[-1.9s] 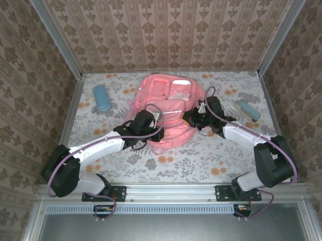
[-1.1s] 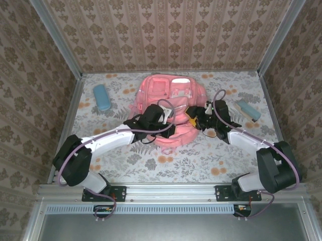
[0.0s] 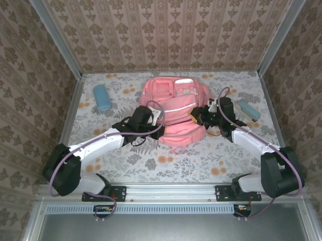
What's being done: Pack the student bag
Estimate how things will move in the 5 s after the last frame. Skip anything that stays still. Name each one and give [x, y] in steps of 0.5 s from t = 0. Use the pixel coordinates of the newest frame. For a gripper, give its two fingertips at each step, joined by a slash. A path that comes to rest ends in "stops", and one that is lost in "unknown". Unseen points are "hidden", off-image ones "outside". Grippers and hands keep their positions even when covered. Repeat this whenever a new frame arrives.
pink backpack: [176, 110] [176, 110] [176, 110] [176, 110] [176, 109] [174, 109] [173, 108] [171, 108] stops
light blue pencil case: [102, 97] [102, 97] [102, 97] [102, 97] [102, 97] [102, 98] [102, 97] [106, 101] [119, 121] [131, 137] [131, 136]
robot's left gripper: [163, 130]/[163, 130] [161, 128]/[161, 128] [160, 126]/[160, 126] [148, 121]/[149, 121] [122, 114]/[136, 111] [96, 109]/[112, 102] [94, 105]/[108, 99] [100, 102]/[109, 99] [117, 127]/[126, 124] [122, 142]/[137, 136] [123, 141]/[139, 134]
robot's right gripper: [190, 113]/[190, 114] [186, 108]/[189, 114] [181, 112]/[182, 113] [182, 110]/[182, 111] [180, 110]/[181, 111] [178, 109]/[178, 110] [175, 110]/[176, 111] [173, 111]/[174, 112] stops

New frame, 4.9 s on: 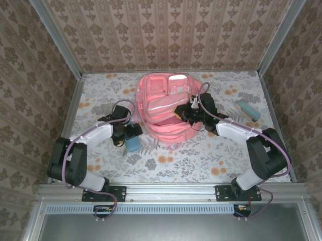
pink backpack: [170, 107] [168, 107] [166, 107] [165, 106] [165, 107] [166, 107] [166, 106] [166, 106] [166, 104] [166, 103] [167, 100]
light blue pencil case: [131, 137] [132, 133] [139, 129] [155, 127] [163, 127] [164, 127] [166, 125] [169, 123] [171, 119] [171, 116] [173, 113]
robot's left gripper: [123, 140]/[138, 133] [127, 137]/[135, 134] [132, 127]/[140, 125] [152, 131]/[160, 132] [159, 126]/[167, 125] [160, 126]/[167, 124] [162, 125]/[171, 121] [161, 124]/[172, 117] [152, 122]/[165, 118] [153, 113]/[164, 122] [152, 109]/[162, 120]
robot's right gripper: [173, 112]/[173, 112] [171, 108]/[172, 109] [168, 102]/[168, 103] [166, 100]/[166, 101] [167, 103]/[168, 105] [174, 117]/[179, 121] [173, 128]/[179, 132] [172, 129]/[174, 130] [174, 124]/[176, 125] [176, 120]/[177, 121] [179, 117]/[180, 119]

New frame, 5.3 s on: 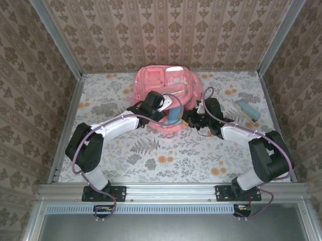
pink backpack: [168, 97] [168, 97] [166, 103] [164, 105] [164, 105] [161, 103] [161, 103] [162, 102] [163, 102] [167, 101] [167, 101]
light blue pencil case: [175, 110] [176, 110] [175, 107] [165, 110] [157, 110] hidden hidden hidden hidden hidden hidden
robot's left gripper: [153, 103]/[161, 112] [157, 101]/[162, 108] [157, 99]/[159, 100] [156, 102]/[158, 103] [157, 102]/[159, 103] [158, 102]/[159, 103] [161, 102]/[163, 102] [163, 102]/[164, 103] [168, 103]/[169, 104] [171, 93]/[182, 97] [143, 115]/[151, 111]
robot's right gripper: [179, 117]/[181, 118] [180, 117]/[181, 118] [180, 113]/[181, 115] [167, 117]/[169, 119] [160, 114]/[161, 115] [157, 109]/[160, 113] [163, 113]/[166, 116] [159, 114]/[160, 115] [175, 112]/[178, 115] [201, 117]/[208, 122] [182, 121]/[197, 124]

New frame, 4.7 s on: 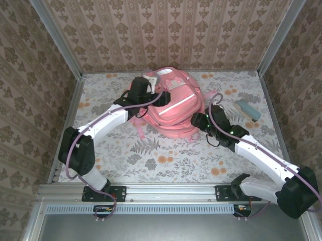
robot's left gripper: [157, 95]/[169, 96] [146, 116]/[152, 112] [152, 113]/[154, 112] [155, 109]/[155, 108] [158, 110]/[159, 109] [160, 109]/[160, 108] [161, 108]/[161, 108] [161, 106]/[162, 106] [162, 106]/[162, 106] [162, 108]/[162, 108] [158, 110]/[158, 110]
robot's right gripper: [195, 118]/[204, 122] [177, 120]/[192, 123] [173, 121]/[188, 123] [162, 125]/[172, 126] [161, 125]/[168, 126] [164, 121]/[171, 122] [166, 118]/[173, 119] [171, 114]/[175, 114] [177, 112]/[177, 112] [188, 115]/[188, 115] [183, 119]/[190, 117]

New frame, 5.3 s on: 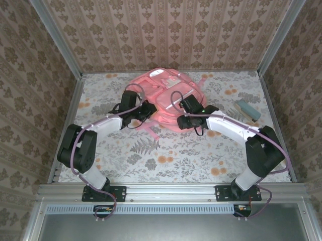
pink backpack: [169, 99] [167, 99] [167, 99] [166, 100] [163, 100] [158, 102] [155, 105] stops
robot's left gripper: [156, 110]/[157, 110] [154, 110]/[155, 110] [153, 110]/[153, 109] [153, 109]/[153, 109] [151, 110]/[151, 110] [143, 110]/[143, 110] [122, 112]/[129, 104] [127, 126]/[131, 119] [134, 126]/[137, 119] [138, 125]/[139, 123] [138, 122]/[138, 122]
robot's right gripper: [182, 123]/[190, 120] [182, 124]/[184, 123] [179, 124]/[185, 122] [174, 124]/[180, 122] [178, 121]/[181, 121] [182, 119]/[182, 119] [160, 127]/[160, 127] [148, 127]/[148, 127] [147, 128]/[147, 128] [149, 129]/[149, 129] [170, 123]/[170, 123]

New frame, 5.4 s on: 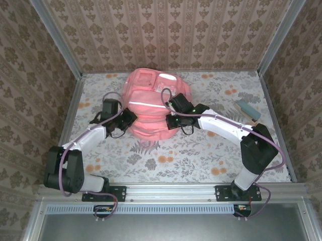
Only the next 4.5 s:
robot's left gripper: [136, 118]/[136, 118] [127, 121]/[132, 114] [137, 123]/[140, 118] [139, 123]/[139, 123] [140, 123]/[140, 123] [135, 127]/[141, 121] [118, 120]/[129, 112] [119, 116]/[130, 108] [123, 111]/[133, 103] [125, 110]/[135, 103]
robot's right gripper: [168, 123]/[169, 123] [155, 128]/[155, 128] [153, 128]/[153, 128] [166, 127]/[166, 127] [181, 115]/[181, 115] [181, 112]/[191, 110] [164, 112]/[177, 111] [158, 114]/[171, 114] [156, 119]/[167, 118] [159, 128]/[167, 126]

